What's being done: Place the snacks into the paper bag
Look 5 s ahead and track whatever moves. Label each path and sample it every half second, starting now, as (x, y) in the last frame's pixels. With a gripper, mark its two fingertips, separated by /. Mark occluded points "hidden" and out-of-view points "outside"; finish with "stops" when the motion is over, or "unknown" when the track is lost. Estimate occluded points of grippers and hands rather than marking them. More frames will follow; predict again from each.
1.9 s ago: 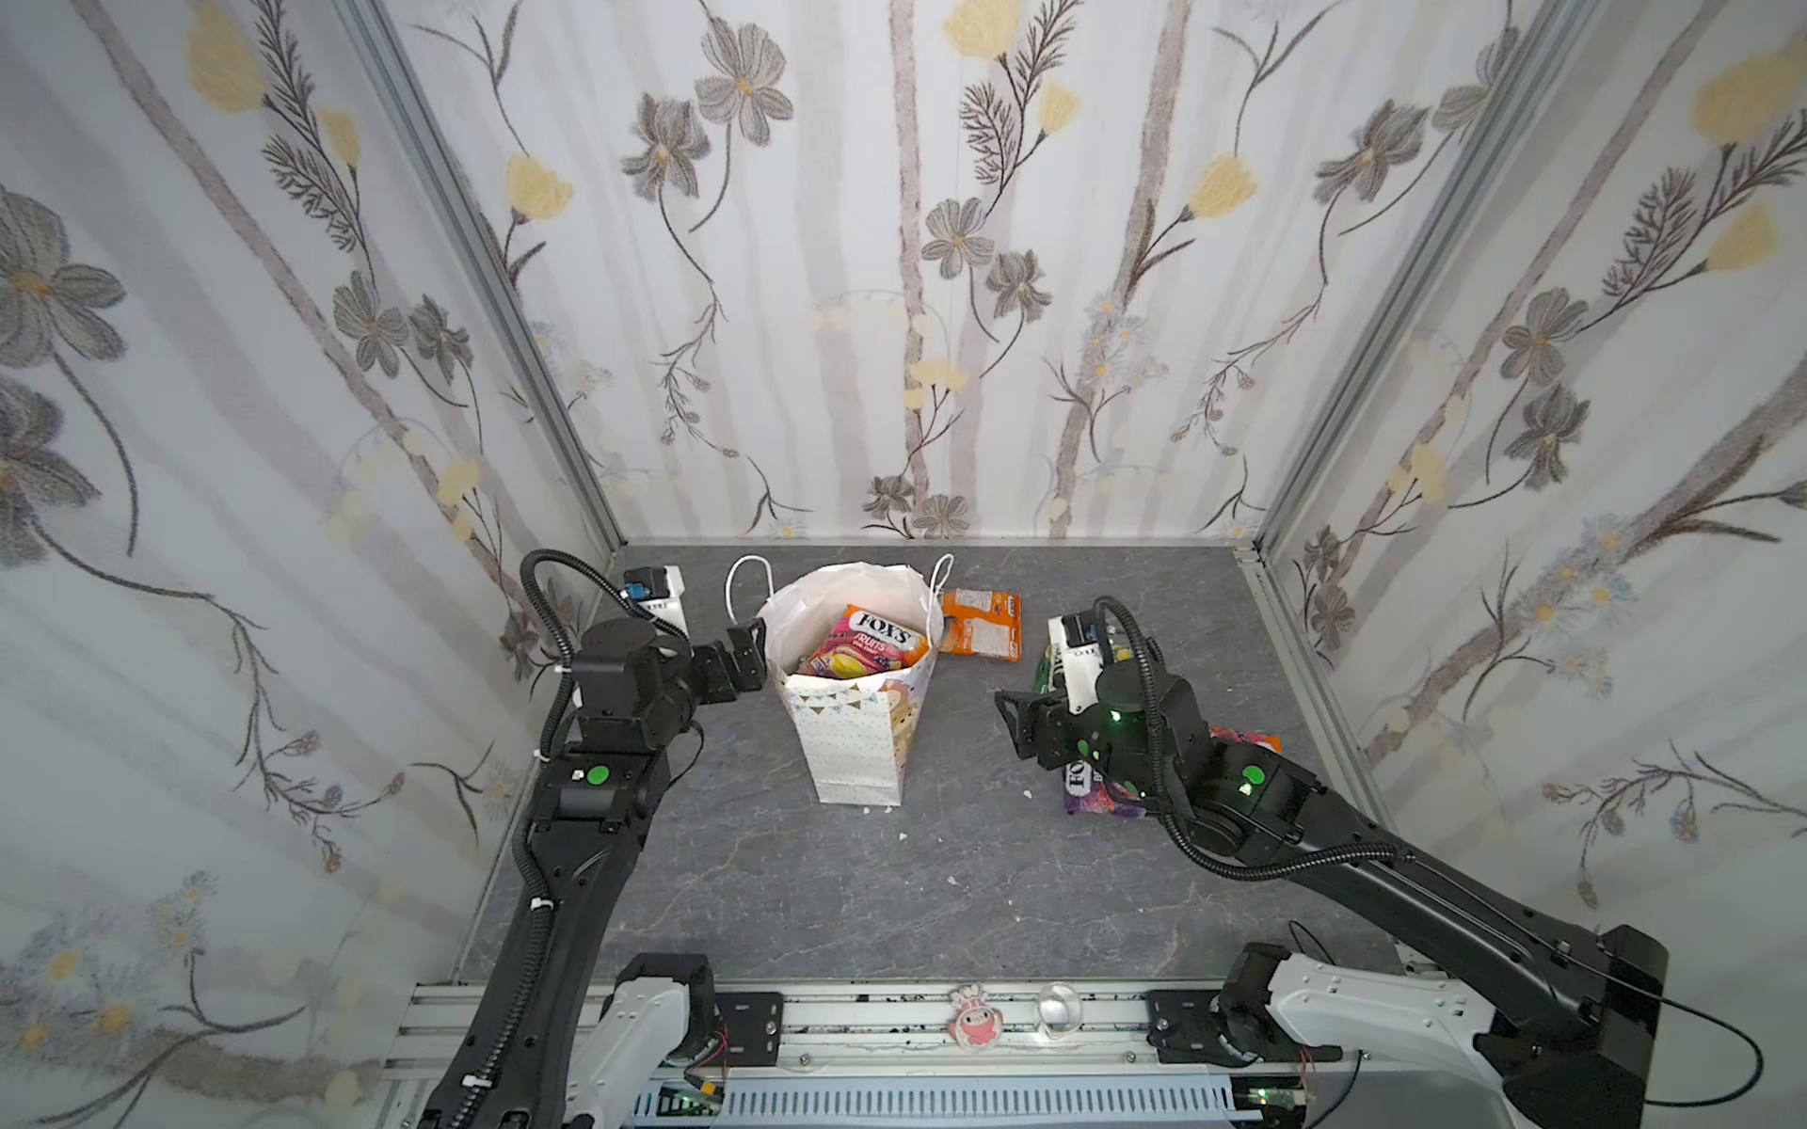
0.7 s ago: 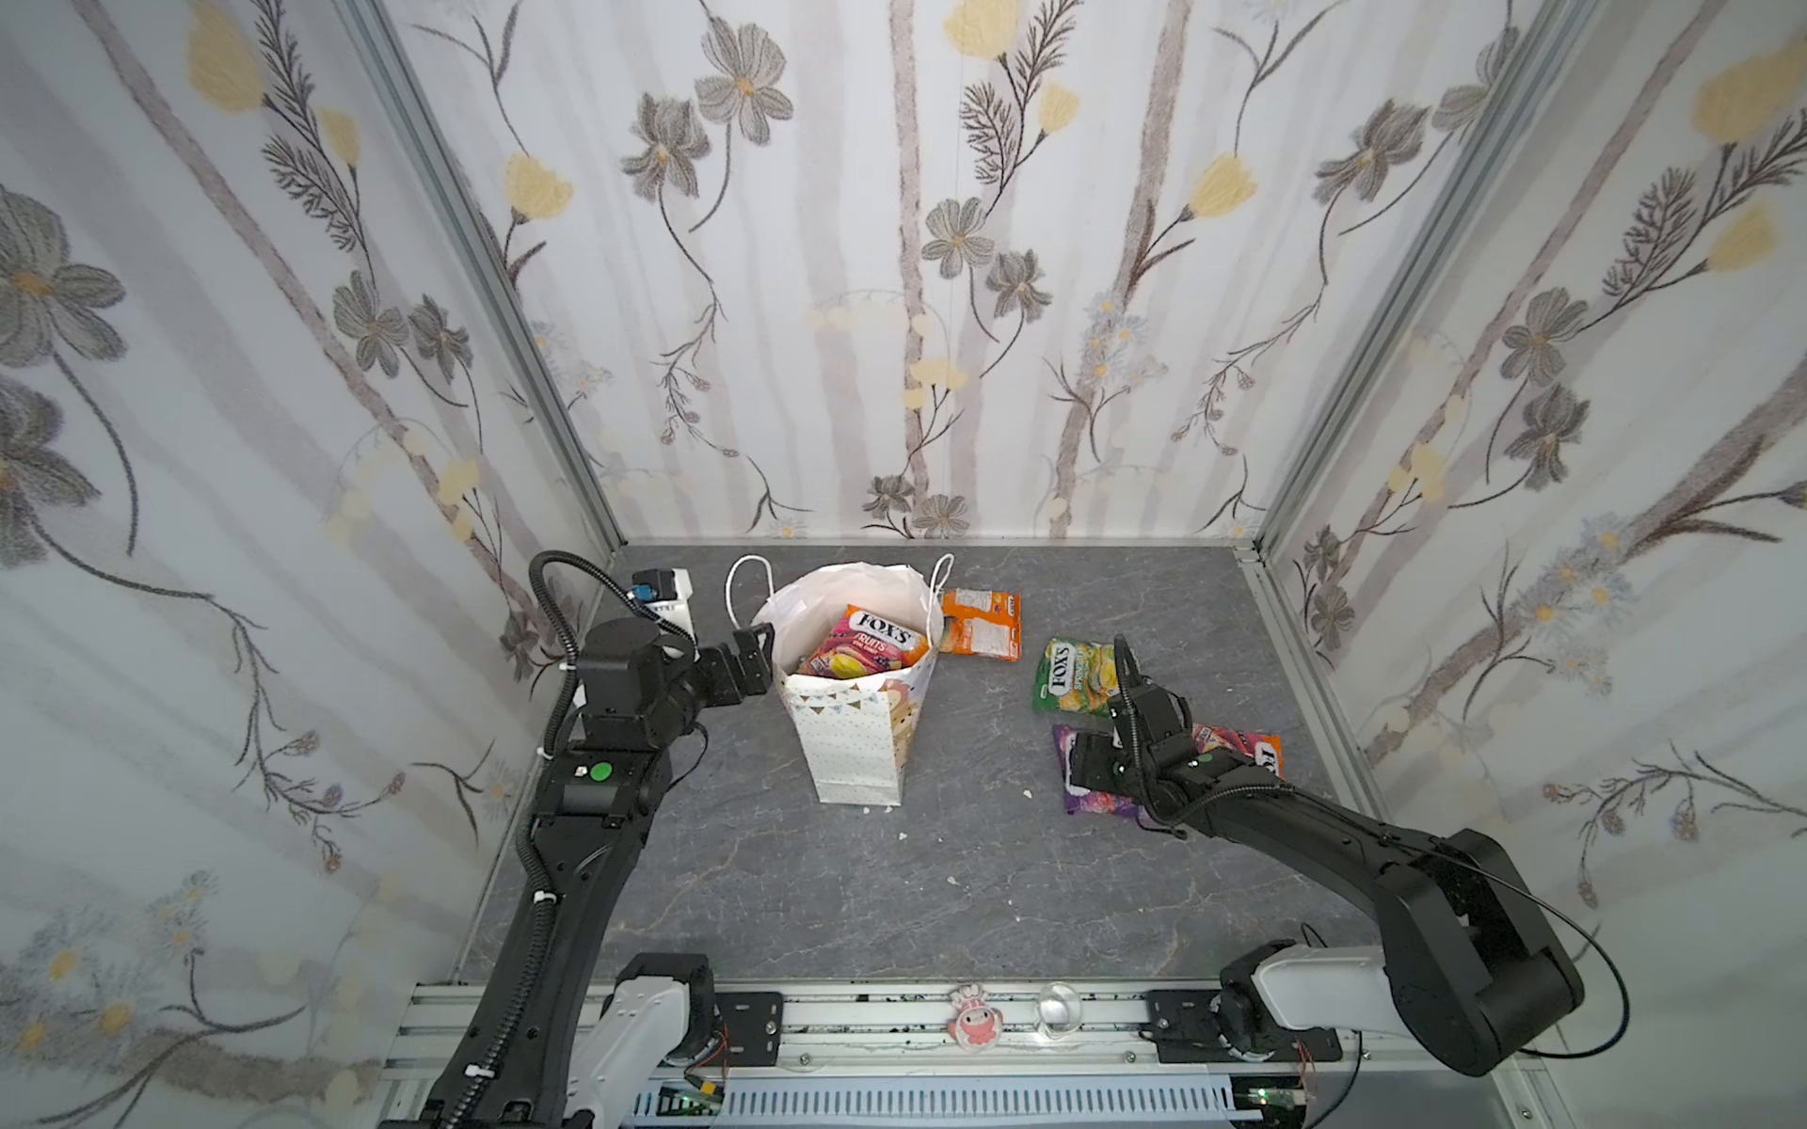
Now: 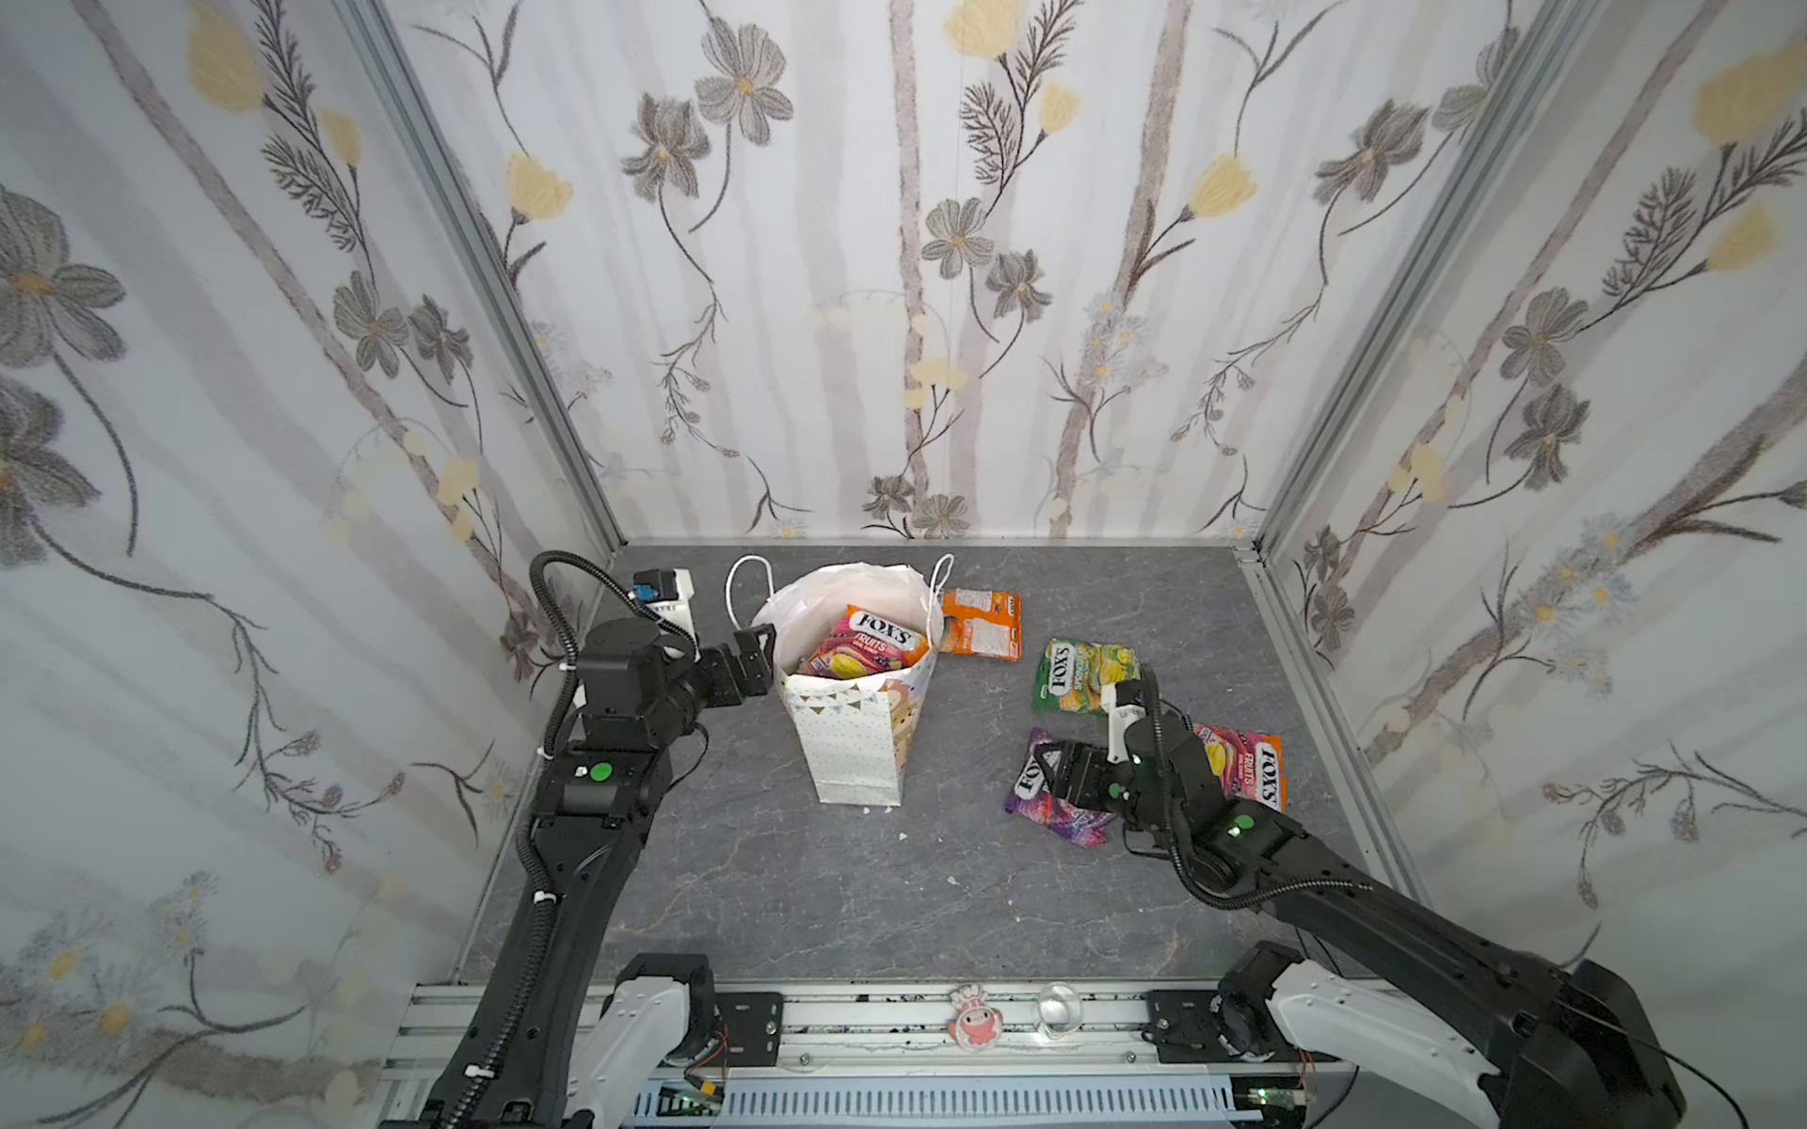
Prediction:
purple candy packet: (1065, 787) (1065, 787) (1067, 787) (1067, 787) (1067, 787) (1068, 785) (1073, 774) (1063, 756) (1028, 727) (990, 702) (965, 700)
robot's right gripper: (1037, 752)/(1079, 760) (1086, 792)/(1127, 810) (1110, 795)/(1143, 817) (1106, 790)/(1129, 807) (1111, 792)/(1119, 800) (1114, 784)/(1115, 784) (1112, 752)/(1113, 752) (1075, 739)/(1075, 739) (1047, 713)/(1047, 713) (1000, 675)/(1001, 674) (972, 677)/(973, 676)

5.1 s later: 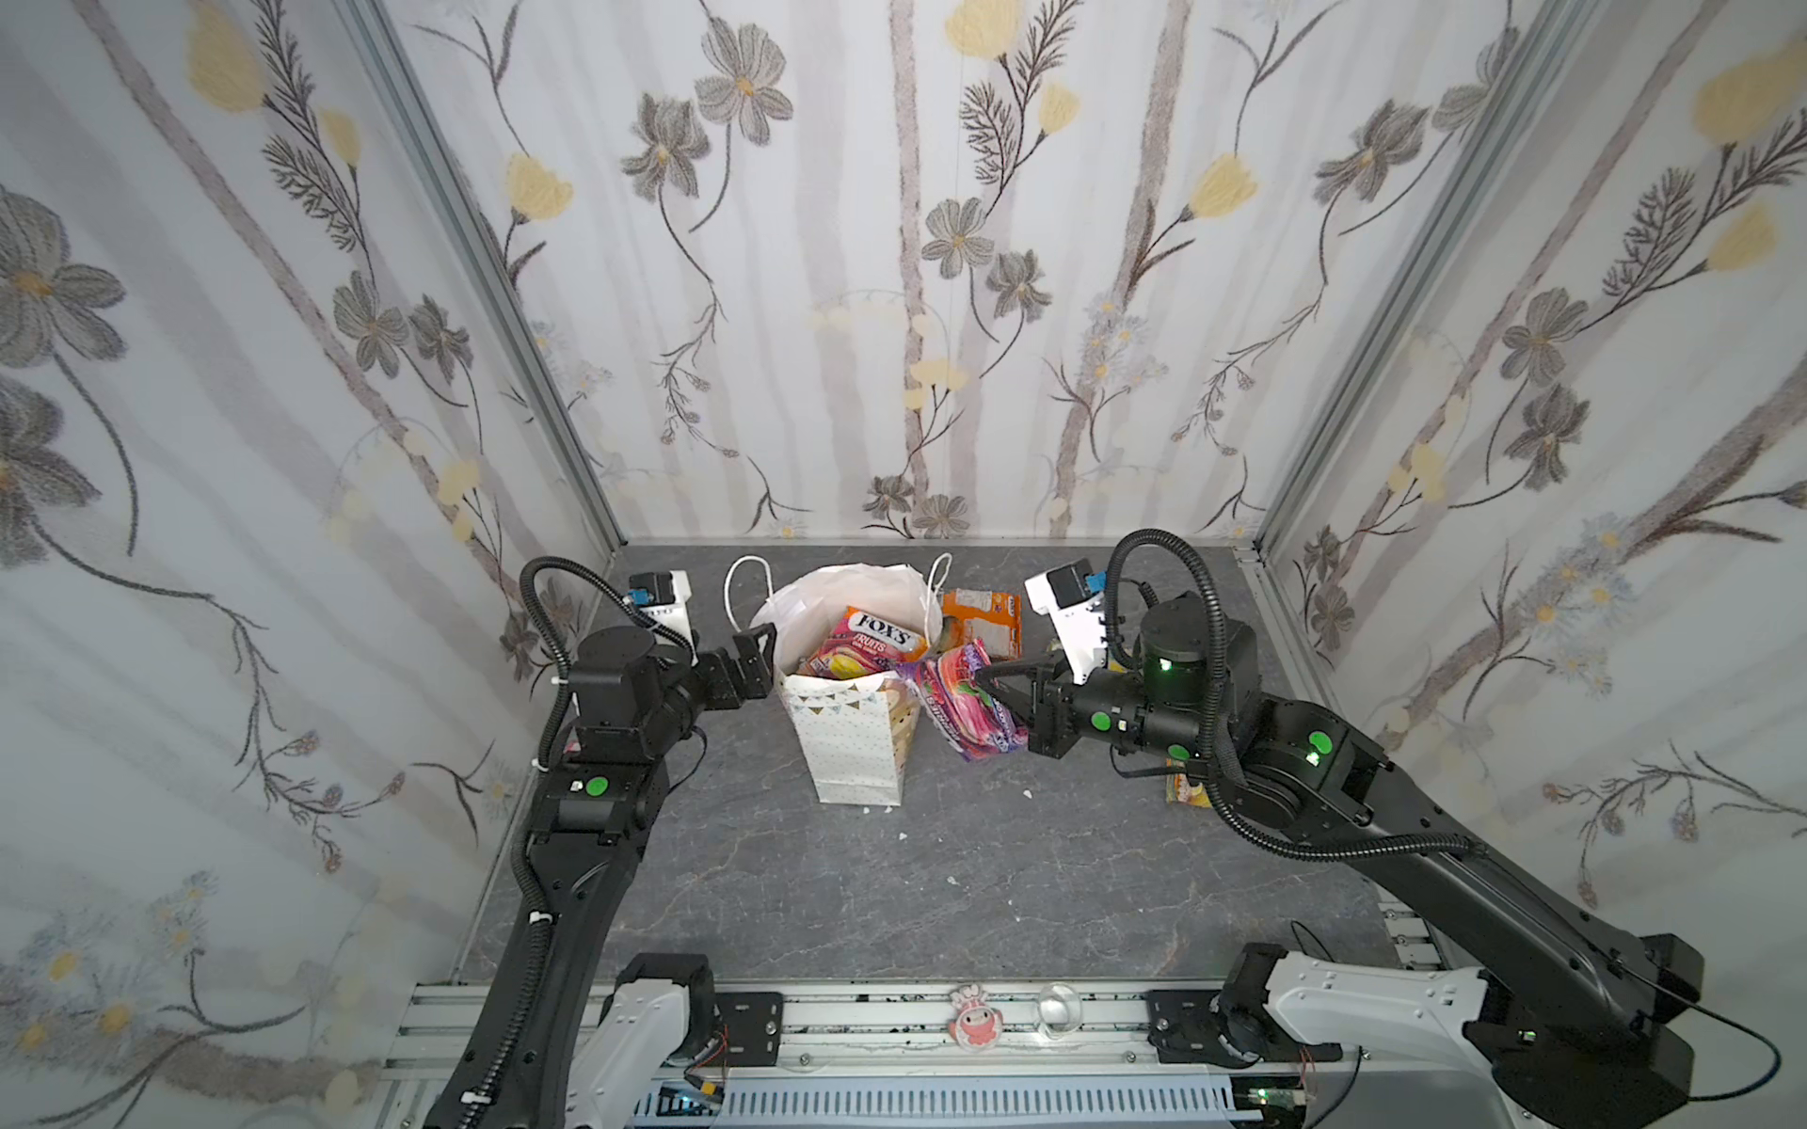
purple candy packet: (960, 700) (977, 680) (929, 621) (887, 587) (861, 607) (861, 621) (861, 629) (864, 636) (857, 654) stops
robot's left gripper: (698, 635)/(771, 629) (700, 636)/(772, 630) (704, 636)/(774, 631) (703, 636)/(772, 630) (706, 634)/(777, 629) (708, 634)/(779, 630) (709, 634)/(779, 630) (707, 634)/(777, 630) (699, 618)/(770, 612) (782, 572)/(855, 578) (814, 611)/(883, 624)
robot's right gripper: (978, 676)/(979, 675) (992, 654)/(993, 653) (951, 592)/(952, 591) (902, 554)/(903, 553) (863, 566)/(865, 566) (849, 591)/(850, 591) (843, 602)/(844, 602) (846, 602)/(862, 595) (836, 564)/(867, 546) (931, 641)/(961, 622) (926, 641)/(963, 627)

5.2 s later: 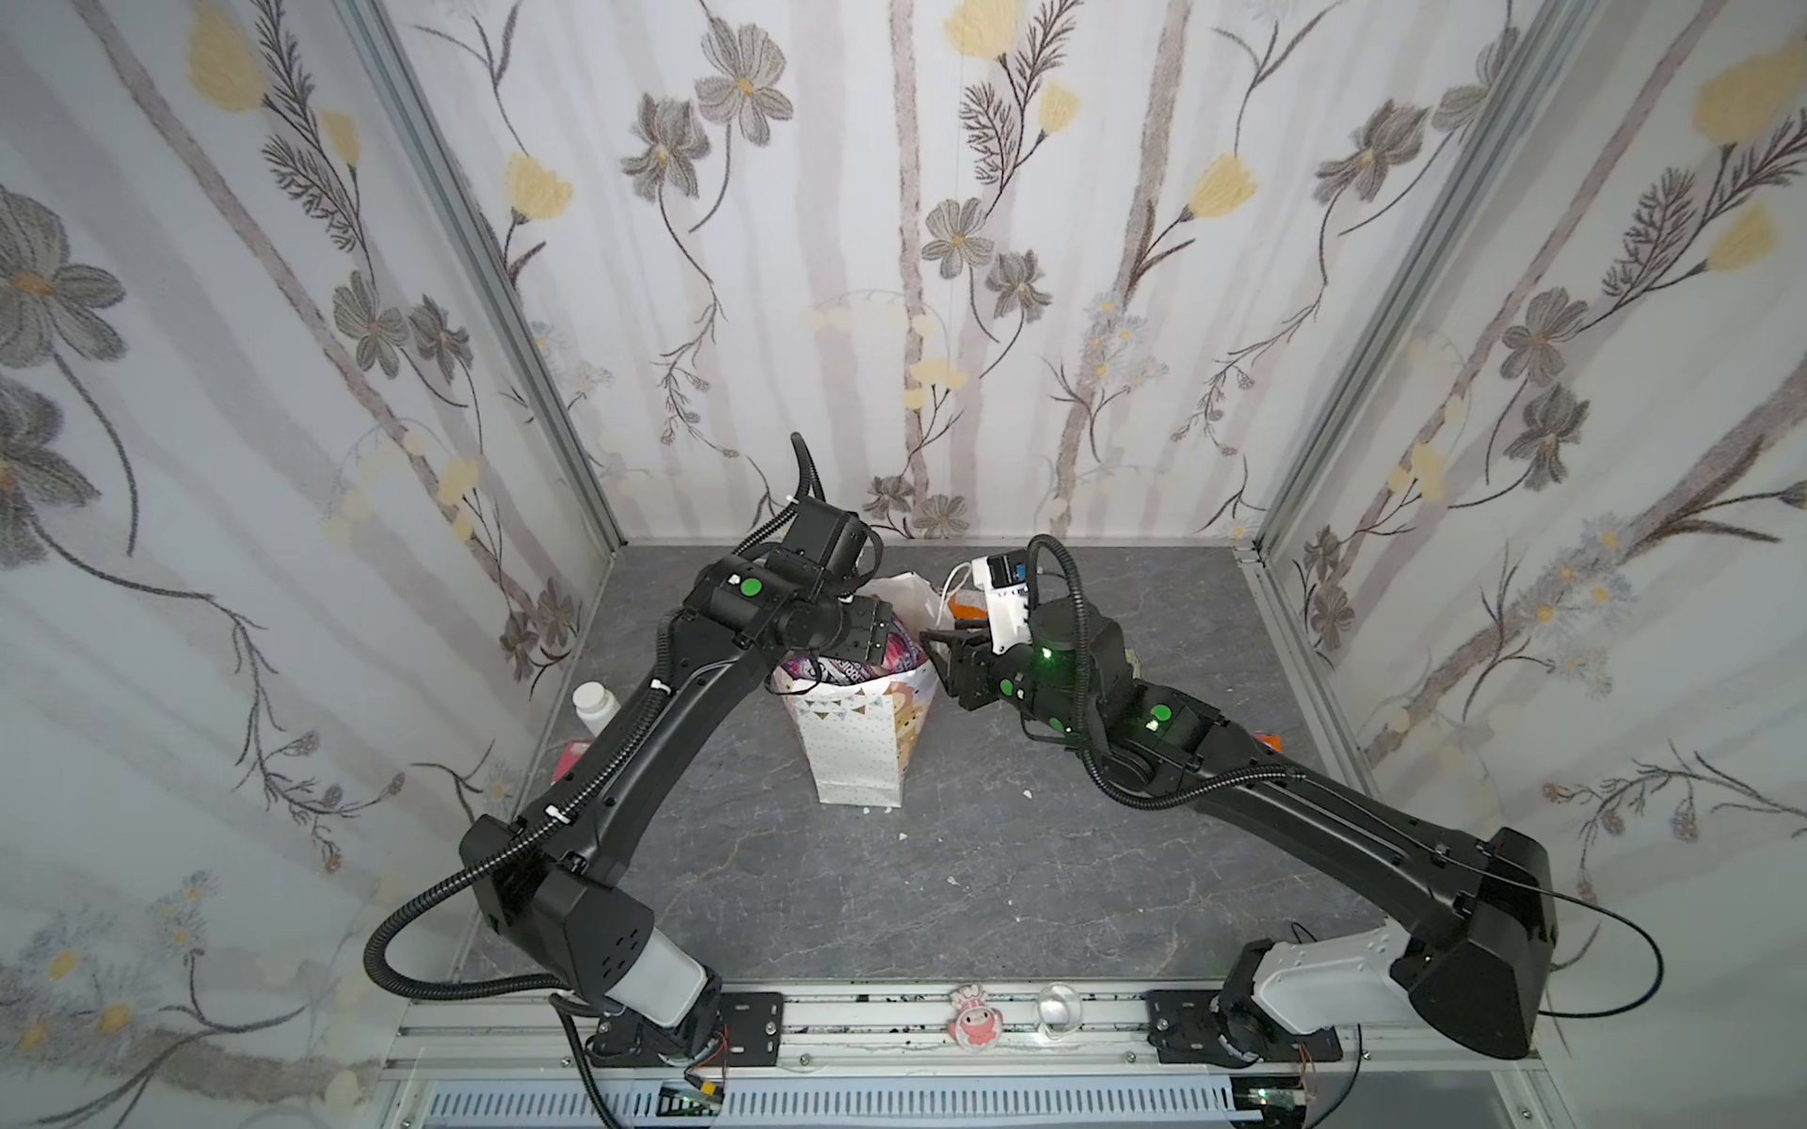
orange Fox's candy packet: (1228, 773) (1228, 773) (1228, 773) (1228, 773) hidden (1228, 773) (1228, 773) (1220, 776) (1199, 783) (1172, 793) (1167, 792)
robot's left gripper: (818, 626)/(881, 638) (830, 634)/(883, 646) (843, 643)/(889, 652) (857, 644)/(902, 653) (789, 578)/(868, 585) (644, 660)/(727, 639) (677, 655)/(746, 636) (691, 642)/(758, 627) stops
robot's right gripper: (920, 638)/(952, 628) (922, 634)/(923, 634) (931, 638)/(947, 632) (923, 636)/(955, 626) (953, 638)/(991, 624) (1103, 700)/(1158, 707) (1167, 744)/(1224, 772) (1166, 738)/(1219, 771) (1145, 745)/(1196, 774) (1073, 765)/(1119, 786) (1131, 750)/(1180, 783)

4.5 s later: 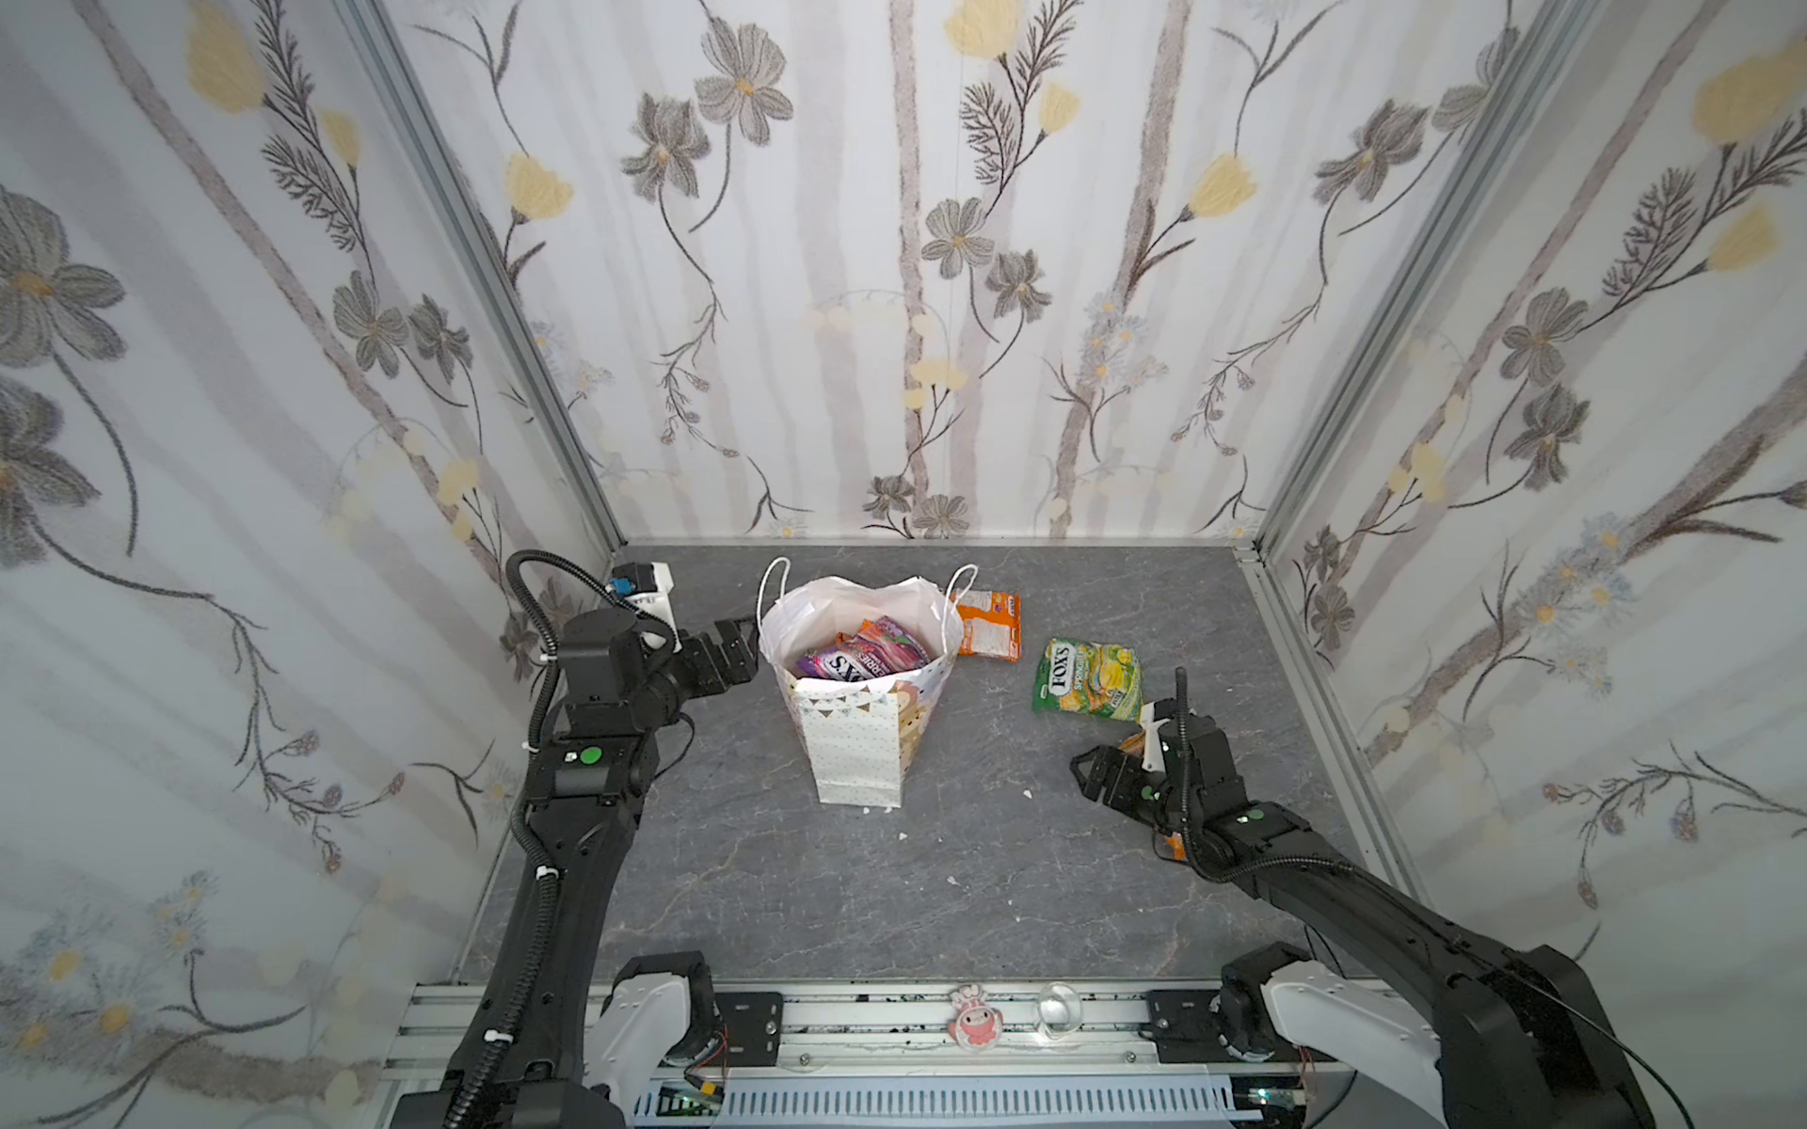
orange Fox's candy packet: (1172, 793) (1167, 792) (1149, 790) (1120, 790) (1118, 789) (1119, 787) (1121, 789) (1120, 789) (1117, 785) (1116, 774) (1109, 761)
robot's right gripper: (1073, 765)/(1119, 786) (1131, 750)/(1180, 783) (1098, 775)/(1148, 800) (1068, 756)/(1119, 773) (1120, 810)/(1178, 834) (1125, 819)/(1176, 845) (1127, 826)/(1160, 844) (1142, 832)/(1144, 834) (1136, 822)/(1137, 823) (1127, 787)/(1128, 788) (1122, 758)/(1123, 758)

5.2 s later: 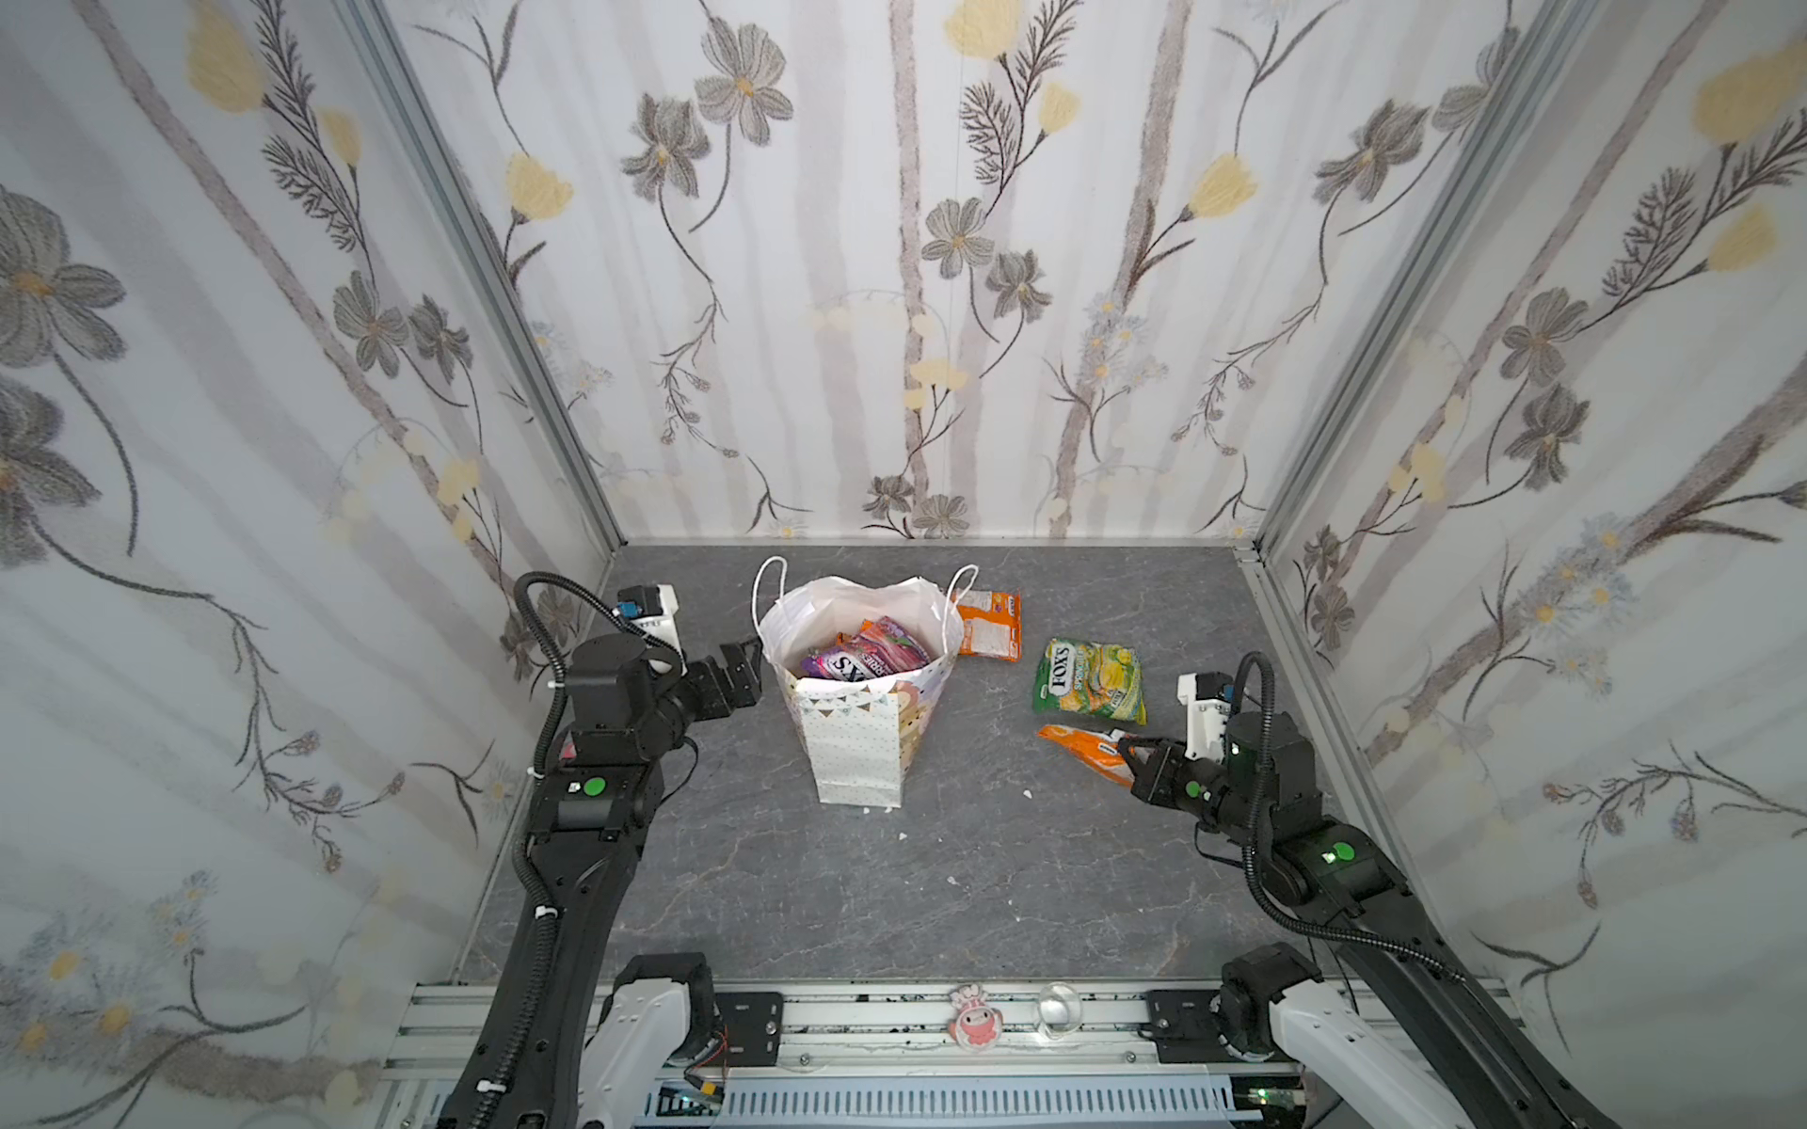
orange Fox's candy packet: (1104, 756) (1081, 714) (1048, 689) (1005, 678) (921, 683) (846, 641) (841, 619) (849, 605) (860, 607) (857, 612) (857, 624)
robot's left gripper: (686, 654)/(758, 642) (693, 652)/(763, 641) (699, 633)/(767, 627) (710, 616)/(774, 611) stops
robot's right gripper: (1119, 745)/(1120, 745) (1104, 699)/(1105, 699) (1077, 672)/(1078, 672) (1038, 659)/(1039, 658) (956, 657)/(956, 657) (871, 616)/(872, 615) (852, 588)/(853, 587) (873, 572)/(873, 572) (874, 576)/(875, 575) (871, 578)/(872, 577) (855, 596)/(856, 595)

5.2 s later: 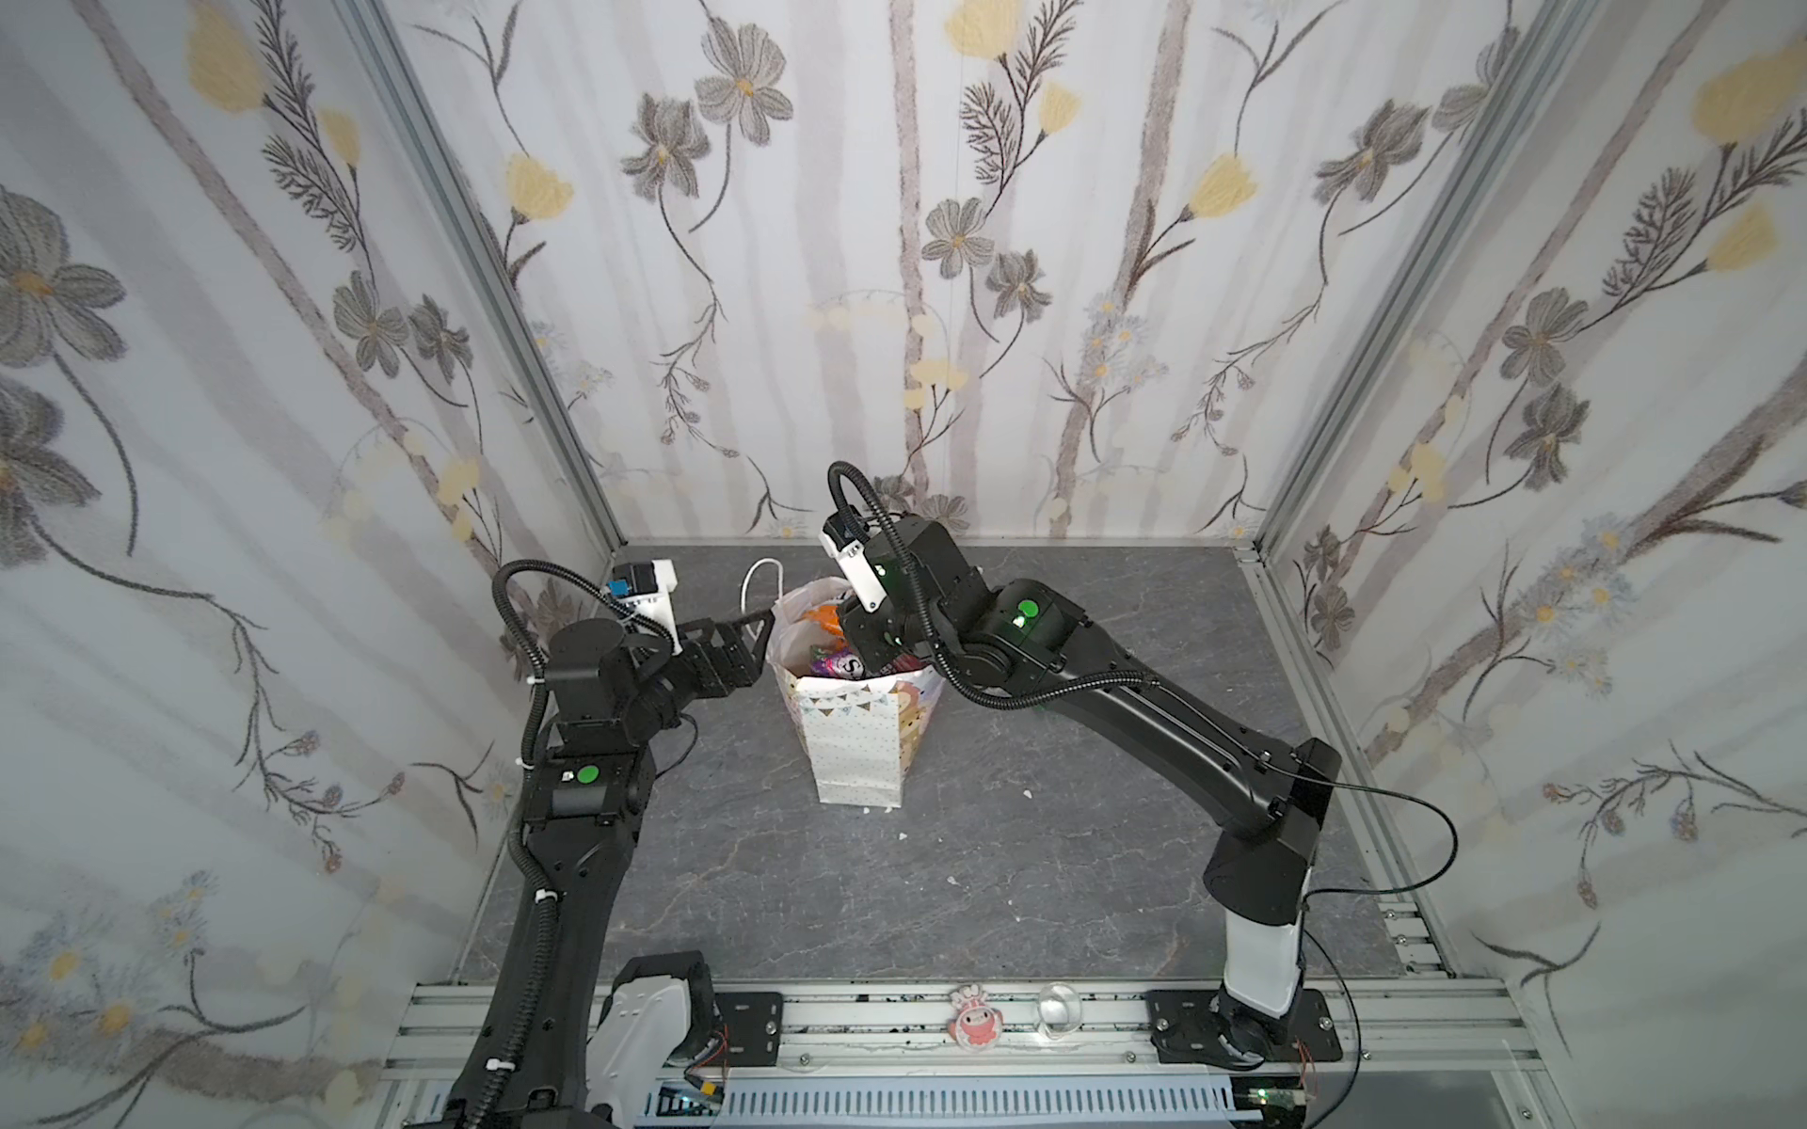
orange Fox's candy packet: (858, 632) (874, 642) (875, 645) stops
robot's left gripper: (712, 622)/(768, 614) (689, 595)/(753, 587) (770, 540)/(846, 553) (811, 607)/(886, 628) (807, 617)/(883, 640) (858, 614)/(903, 628) (868, 663)/(896, 672) (876, 611)/(909, 622) (866, 633)/(895, 644) (880, 655)/(904, 663) (815, 595)/(872, 608)
robot's right gripper: (841, 611)/(862, 596) (867, 574)/(904, 555) (973, 636)/(1011, 629) (945, 634)/(983, 629) (933, 635)/(956, 633) (958, 643)/(960, 643) (952, 641)/(953, 640) stops

